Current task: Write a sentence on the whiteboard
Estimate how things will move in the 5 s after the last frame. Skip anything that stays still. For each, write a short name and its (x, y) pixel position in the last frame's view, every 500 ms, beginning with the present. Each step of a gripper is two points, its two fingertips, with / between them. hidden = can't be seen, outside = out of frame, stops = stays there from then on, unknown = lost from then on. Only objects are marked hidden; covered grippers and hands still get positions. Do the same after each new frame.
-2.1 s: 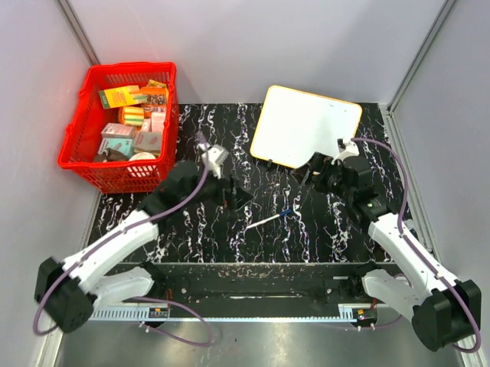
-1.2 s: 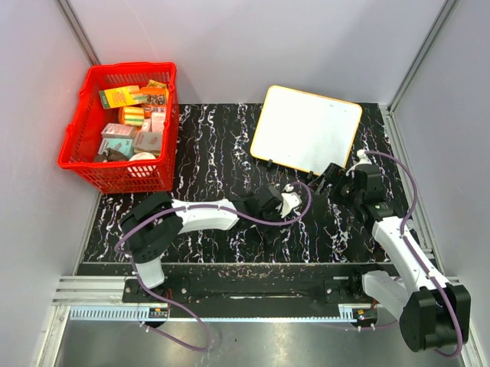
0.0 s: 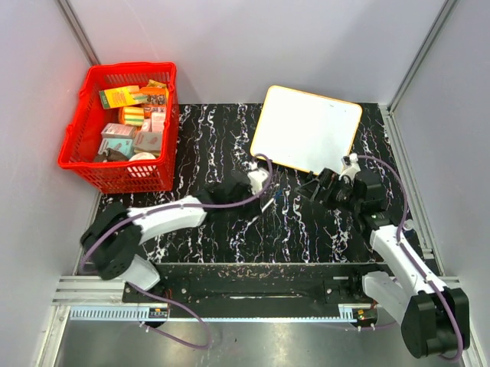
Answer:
white marker with blue cap: (265, 207) (265, 184) (267, 184) (274, 180) (279, 177) (285, 170) (286, 170) (286, 170) (286, 171) stops
robot's left gripper: (260, 212)/(260, 212) (259, 195)/(260, 195) (261, 197)/(261, 197) (258, 193)/(268, 206) (266, 199)/(267, 199) (272, 194)/(272, 194) (272, 195)/(273, 195) (272, 194)/(273, 195) (273, 195)/(273, 196) (273, 196)/(274, 197) (272, 188)/(276, 204)
robot's right gripper: (296, 189)/(309, 195) (272, 187)/(276, 184) (263, 183)/(263, 183) (270, 175)/(270, 175) (272, 179)/(277, 172) (273, 182)/(273, 177) (272, 181)/(272, 179) (273, 185)/(273, 179) (276, 185)/(276, 179) stops

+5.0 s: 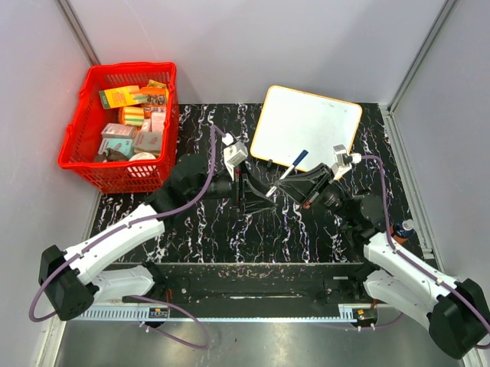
white marker with blue cap: (286, 174) (327, 171) (331, 168) (334, 170) (335, 170) (337, 171) (339, 174) (340, 176) (339, 177) (337, 177) (333, 177)
yellow-framed whiteboard: (306, 131) (306, 131) (306, 131) (306, 131) (306, 131) (308, 131) (301, 135) (294, 140) (290, 144) (294, 156) (302, 173)
robot's left gripper: (272, 190)/(276, 202) (254, 167)/(264, 182) (258, 133)/(274, 134) (251, 122)/(262, 121) (259, 124)/(266, 124) (268, 130)/(268, 130) (262, 145)/(262, 145) (258, 161)/(258, 161) (256, 168)/(256, 168) (257, 176)/(257, 176) (262, 196)/(262, 196)
robot's right gripper: (277, 183)/(276, 182) (316, 171)/(317, 170) (319, 169)/(320, 168) (321, 173)/(322, 172) (321, 172)/(322, 171) (323, 172)/(325, 171) (325, 175)/(326, 174) (326, 177)/(328, 176) (325, 178)/(326, 177) (324, 179)/(325, 178) (320, 179)/(321, 178)

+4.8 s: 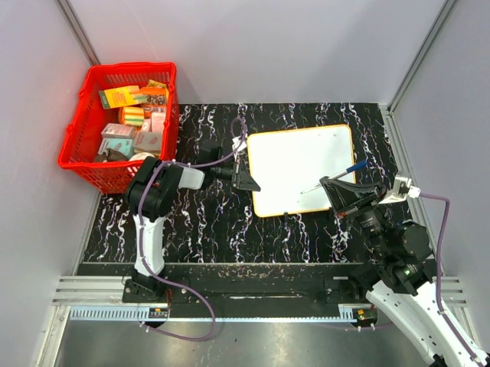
white marker with blue cap: (334, 177) (331, 177) (329, 178) (325, 175) (331, 173) (311, 159) (314, 131) (331, 118) (331, 119) (323, 131) (315, 142)
yellow-framed whiteboard: (302, 171) (303, 177) (305, 183) stops
robot's left gripper: (261, 190)/(261, 190) (262, 200)/(262, 200) (260, 199)/(264, 202) (246, 183)/(257, 190) (218, 176)/(236, 180) (214, 173)/(233, 177) (208, 163)/(224, 163) (219, 156)/(231, 159) (215, 134)/(228, 137) (230, 157)/(250, 166) (234, 170)/(253, 177)
robot's right gripper: (321, 179)/(322, 178) (318, 178)/(319, 177) (318, 179)/(319, 178) (316, 179)/(317, 179) (315, 176)/(316, 176) (307, 159)/(309, 158) (306, 134)/(307, 134) (323, 121)/(324, 121) (323, 123)/(324, 123) (312, 139)/(313, 140) (301, 156)/(303, 155)

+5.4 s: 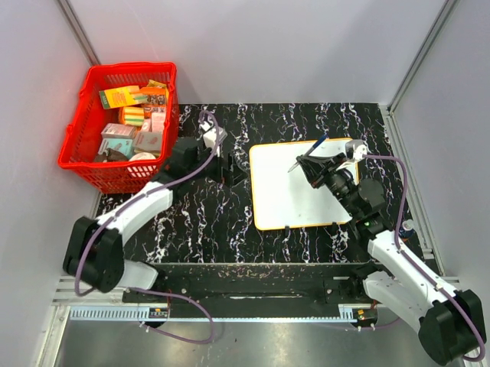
white marker with blue cap: (308, 153) (302, 159) (307, 158) (310, 152) (309, 159) (307, 167) (306, 168) (306, 167) (311, 168) (317, 166) (305, 165)
robot's left gripper: (232, 165)/(249, 175) (264, 163)/(273, 183) (289, 168)/(292, 180) (293, 174)/(293, 175) (290, 172)/(290, 173) (284, 185)/(284, 186) (284, 183)/(284, 184) (285, 185)/(285, 186) (277, 169)/(278, 193) (249, 159)/(260, 167) (242, 161)/(257, 164)
robot's right gripper: (298, 157)/(300, 156) (294, 164)/(295, 163) (295, 165)/(296, 164) (295, 166)/(300, 162) (294, 178)/(301, 162) (290, 177)/(292, 170) (289, 177)/(290, 174) (288, 175)/(289, 174) (293, 173)/(293, 173) (305, 170)/(305, 169) (298, 162)/(298, 162)

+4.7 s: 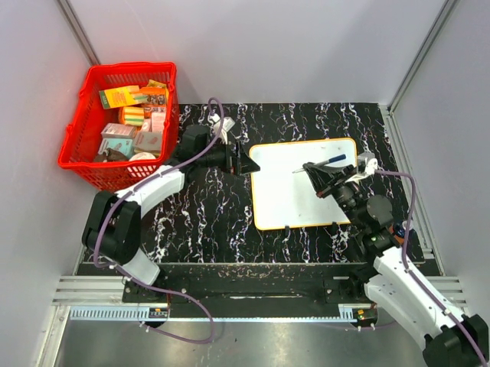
white marker with blue cap: (318, 164) (295, 166) (290, 168) (292, 167) (294, 168) (295, 170) (288, 173) (286, 173) (286, 158) (282, 153) (279, 156)
robot's left gripper: (245, 163)/(259, 167) (239, 161)/(253, 162) (250, 159)/(256, 161) (258, 161)/(261, 163) (263, 167)/(264, 167) stops
robot's right gripper: (306, 164)/(306, 164) (285, 165)/(285, 165) (282, 165)/(282, 164) (284, 164)/(284, 164) (287, 165)/(288, 165) (287, 167)/(287, 166) (281, 169)/(282, 169) (279, 171)/(279, 171) (278, 154)/(278, 154) (274, 149)/(274, 149) (271, 153)/(271, 153)

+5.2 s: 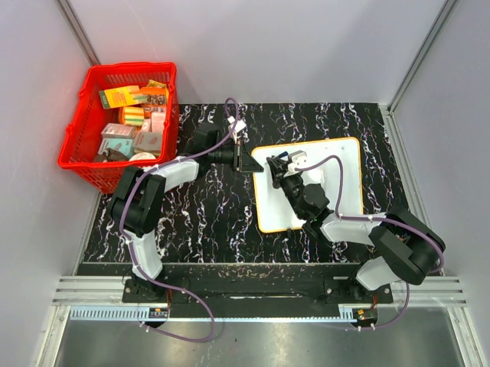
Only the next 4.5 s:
white marker with blue cap: (278, 158) (281, 162) (282, 167) (283, 166) (284, 164) (282, 157) (283, 155) (284, 155) (286, 158) (286, 160)
robot's right gripper: (270, 156)/(271, 156) (273, 161)/(273, 161) (273, 167)/(274, 167) (273, 170)/(273, 170) (276, 163)/(276, 163) (277, 153)/(278, 153) (274, 155)/(275, 155) (276, 154)/(277, 154) (280, 157)/(281, 157) (277, 160)/(278, 159)

